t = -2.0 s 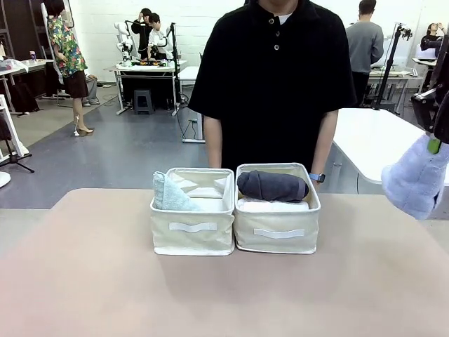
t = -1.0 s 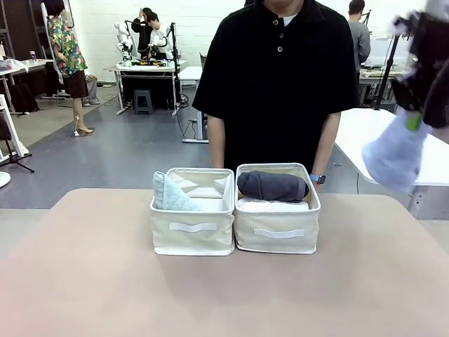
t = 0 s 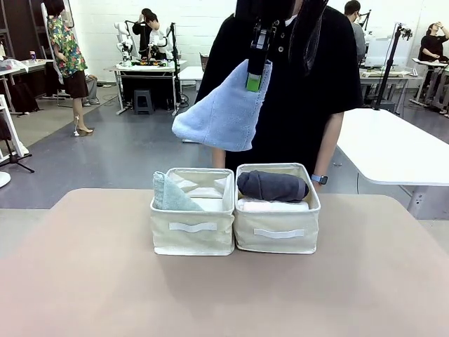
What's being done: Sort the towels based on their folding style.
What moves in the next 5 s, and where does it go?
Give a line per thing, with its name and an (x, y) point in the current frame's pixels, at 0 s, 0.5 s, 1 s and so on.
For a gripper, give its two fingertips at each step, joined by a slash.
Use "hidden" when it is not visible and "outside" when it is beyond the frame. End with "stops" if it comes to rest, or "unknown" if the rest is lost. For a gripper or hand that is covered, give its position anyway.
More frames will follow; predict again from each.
blue triangle-folded towel: (228, 114) (231, 110) (224, 121) (212, 124) (207, 141) (205, 156) (205, 171) (204, 187) (206, 193) (206, 198) (206, 201)
robot's right gripper: (253, 87)/(251, 91) (257, 83)/(255, 86) (244, 94)/(244, 98) (231, 99)/(232, 102) (222, 119)/(223, 123) (220, 131)/(220, 134) (214, 147)/(215, 150) (213, 166)/(214, 169) (220, 171)/(220, 174) (216, 181)/(217, 184) (215, 190)/(216, 195)

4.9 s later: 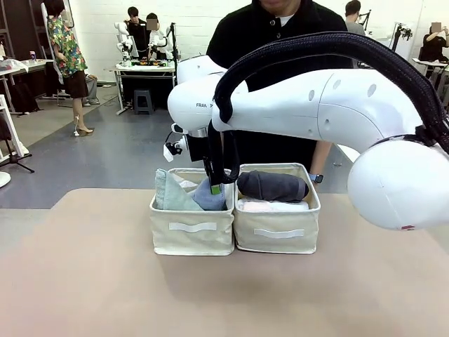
robot's right gripper: (215, 191)/(216, 194) (214, 188)/(216, 195) (212, 183)/(216, 196) (207, 172)/(212, 186) (247, 106)/(255, 120) (340, 140)/(345, 158) (345, 163)/(348, 182) (347, 157)/(352, 177) outside outside outside

